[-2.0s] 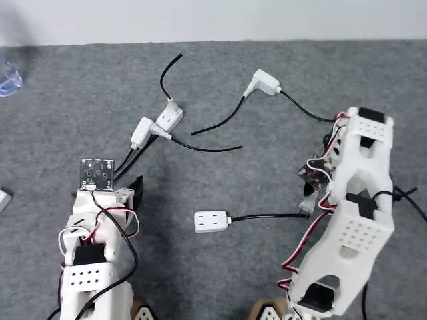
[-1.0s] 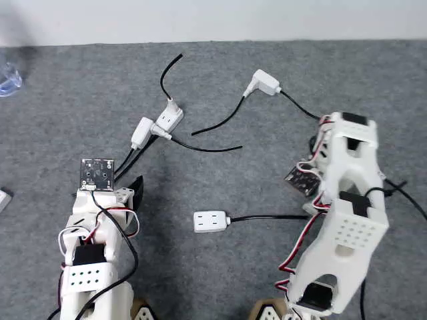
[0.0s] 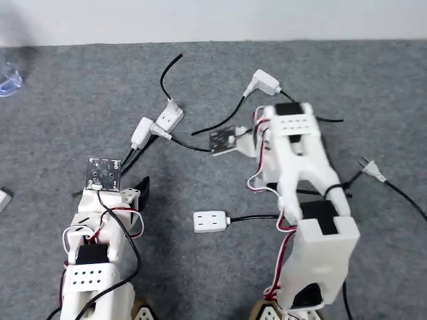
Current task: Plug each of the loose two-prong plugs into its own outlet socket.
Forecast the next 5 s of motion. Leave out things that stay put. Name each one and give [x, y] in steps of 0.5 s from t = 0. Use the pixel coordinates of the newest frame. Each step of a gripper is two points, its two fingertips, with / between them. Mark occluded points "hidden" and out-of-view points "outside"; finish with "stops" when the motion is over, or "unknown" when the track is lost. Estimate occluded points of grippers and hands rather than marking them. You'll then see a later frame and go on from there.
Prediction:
white two-prong plug with black cord: [266, 184] [256, 191] [251, 191] [254, 185] [245, 187] [237, 189] [228, 191] [224, 191] [219, 194] [218, 200] [215, 198]
left gripper: [117, 174]/[149, 177] [120, 174]/[151, 177] [124, 175]/[154, 180] [124, 175]/[154, 180] [141, 172]/[173, 179] [157, 170]/[191, 177] [174, 167]/[210, 176] [173, 165]/[209, 175] [172, 165]/[206, 176] [171, 169]/[205, 180] [171, 169]/[204, 181]
right gripper: [269, 191]/[268, 177] [259, 199]/[258, 184] [254, 198]/[252, 183] [256, 192]/[256, 177] [247, 194]/[247, 179] [239, 196]/[239, 181] [230, 198]/[230, 183] [226, 198]/[226, 183] [221, 202]/[221, 187] [220, 207]/[221, 193] [217, 205]/[219, 191]

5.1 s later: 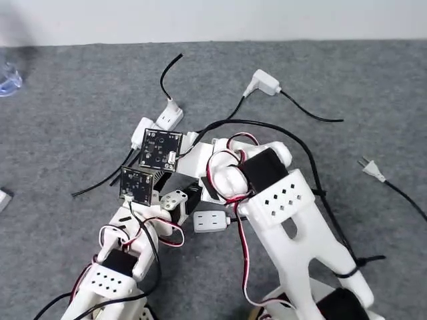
white two-prong plug with black cord: [215, 197] [234, 182] [225, 208] [206, 216] [207, 216] [218, 207] [229, 198] [237, 191] [237, 195] [235, 197] [232, 199]
left gripper: [171, 169]/[204, 181] [156, 169]/[193, 171] [86, 181]/[116, 178] [88, 183]/[117, 184] [91, 184]/[119, 186] [95, 184]/[122, 187] [98, 184]/[126, 188] stops
right gripper: [216, 205]/[218, 190] [232, 189]/[238, 175] [227, 216]/[228, 201] [210, 223]/[206, 209] [211, 224]/[207, 209] [221, 214]/[218, 200] [231, 205]/[230, 191] [240, 199]/[239, 184] [240, 203]/[238, 188] [238, 205]/[236, 190] [235, 206]/[233, 191]

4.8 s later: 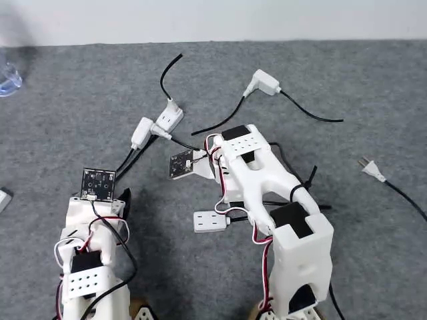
white two-prong plug with black cord: [232, 198] [232, 199] [232, 199] [229, 192] [227, 195] [224, 198] [225, 195] [228, 192] [230, 188] [226, 189] [229, 203]
left gripper: [101, 185]/[129, 189] [101, 185]/[129, 189] [101, 185]/[129, 189] [101, 185]/[129, 189] [101, 185]/[129, 189] [101, 185]/[129, 189] [122, 180]/[153, 182] [147, 175]/[183, 174] [173, 169]/[213, 165] [174, 169]/[213, 169] [175, 170]/[214, 171]
right gripper: [235, 205]/[234, 191] [236, 207]/[233, 192] [236, 207]/[233, 192] [232, 199]/[231, 184] [229, 202]/[228, 187] [227, 205]/[225, 190] [228, 202]/[227, 188] [230, 199]/[230, 184] [232, 195]/[233, 181] [228, 197]/[229, 182] [230, 210]/[232, 195]

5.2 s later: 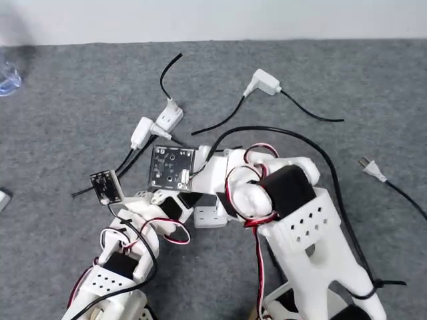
white two-prong plug with black cord: [232, 211] [253, 204] [248, 208] [248, 210] [248, 210] [247, 208] [245, 205] [244, 203] [250, 201] [259, 198] [263, 196]
left gripper: [175, 171]/[214, 172] [152, 165]/[199, 159] [132, 171]/[184, 166] stops
right gripper: [232, 219]/[235, 203] [249, 209]/[259, 198] [242, 213]/[255, 204] [241, 214]/[255, 207] [242, 213]/[256, 207] [240, 211]/[254, 205] [239, 209]/[253, 203] [238, 207]/[252, 201] [245, 205]/[256, 197] [258, 204]/[262, 191] [264, 204]/[265, 189]

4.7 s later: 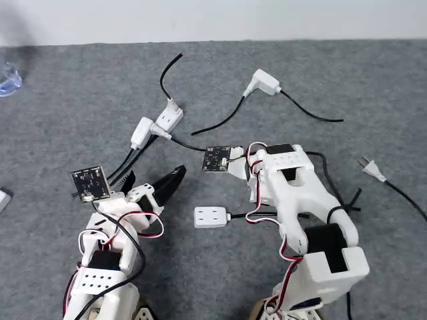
white two-prong plug with black cord: [262, 197] [263, 196] [264, 195] [252, 201] [241, 208] [237, 210] [236, 210] [236, 211] stops
left gripper: [133, 171]/[184, 166] [133, 171]/[184, 166] [133, 171]/[184, 166] [153, 174]/[200, 178] [172, 177]/[216, 190] [179, 177]/[221, 194] [177, 174]/[218, 192] [174, 172]/[215, 190] [167, 170]/[208, 187] [157, 168]/[197, 182] [145, 169]/[186, 178]
right gripper: [264, 204]/[265, 189] [264, 203]/[266, 189] [265, 203]/[266, 188] [254, 209]/[255, 194] [243, 215]/[245, 200] [238, 217]/[240, 203] [237, 218]/[239, 203] [237, 218]/[239, 203] [237, 218]/[239, 203] stops

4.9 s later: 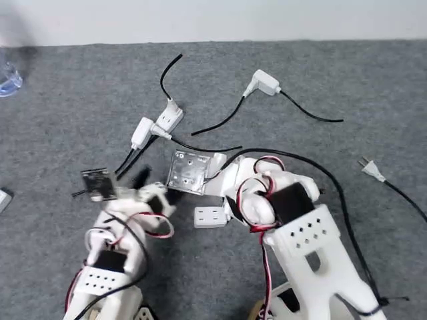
white two-prong plug with black cord: [235, 210] [223, 210] [212, 209] [200, 209] [222, 179] [221, 187] [218, 192] stops
left gripper: [148, 167]/[189, 179] [133, 174]/[176, 176] [117, 180]/[163, 172] [101, 186]/[151, 169] stops
right gripper: [236, 218]/[238, 203] [225, 217]/[226, 203] [214, 217]/[213, 202] [204, 216]/[201, 201] [223, 187]/[223, 172] [223, 195]/[222, 180] [221, 201]/[219, 185] stops

